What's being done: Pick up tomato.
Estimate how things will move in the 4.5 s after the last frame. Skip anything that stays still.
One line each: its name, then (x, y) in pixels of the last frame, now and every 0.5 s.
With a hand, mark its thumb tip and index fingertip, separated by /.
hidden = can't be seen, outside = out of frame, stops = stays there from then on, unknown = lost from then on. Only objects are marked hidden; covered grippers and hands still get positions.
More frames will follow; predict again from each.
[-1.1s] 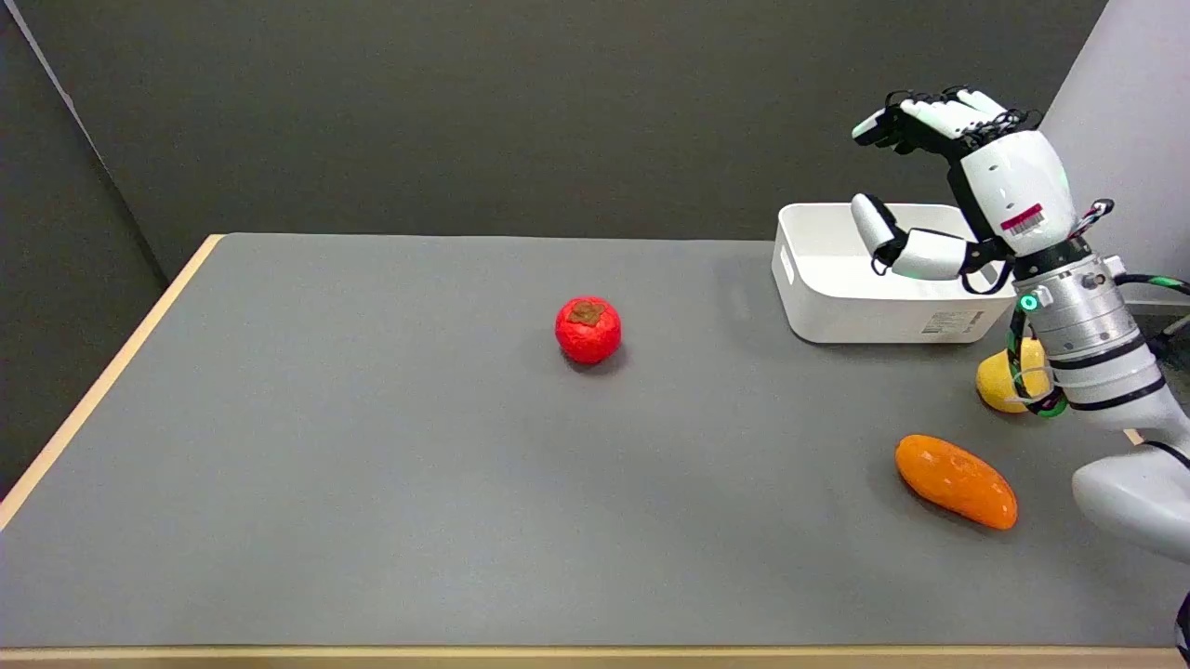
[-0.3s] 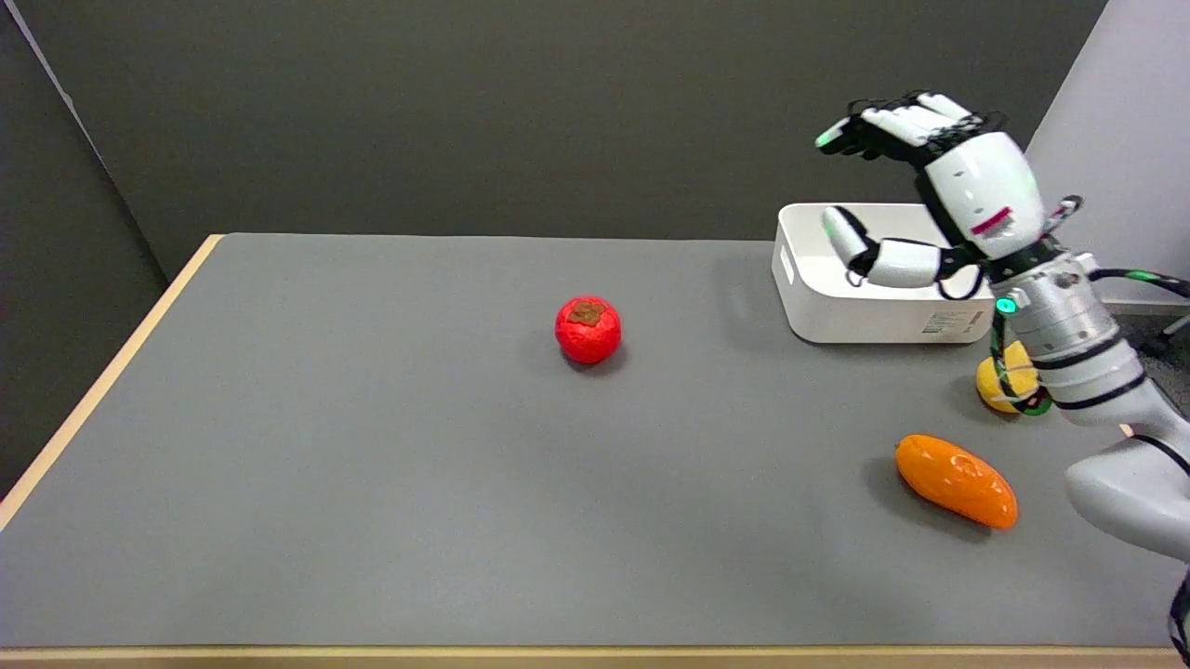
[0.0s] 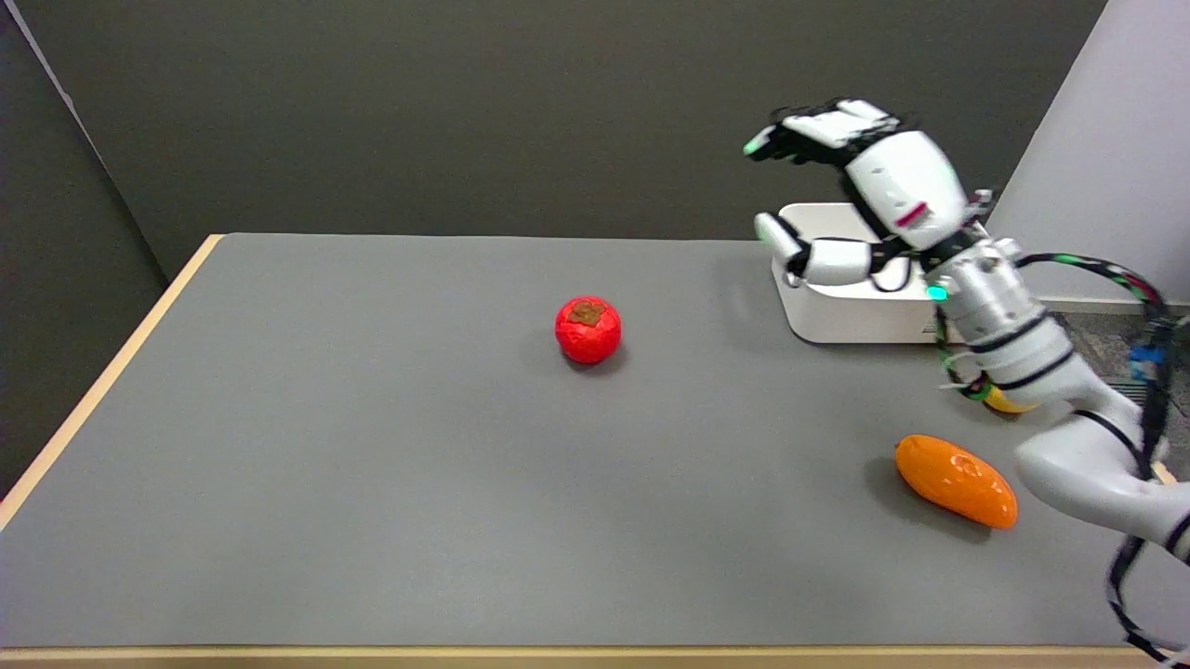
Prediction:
red tomato: (588, 331) (588, 331) (588, 331) (588, 331) (588, 331) (588, 331) (591, 335) (602, 329) (625, 258) (643, 201)
white five-fingered robot hand: (761, 219)/(746, 151) (654, 266)/(633, 192) (595, 322)/(572, 235) (566, 347)/(544, 260) (550, 352)/(528, 273) (552, 357)/(531, 285) (567, 374)/(548, 300) (586, 382)/(570, 299) (603, 316)/(594, 222) (617, 262)/(614, 160)

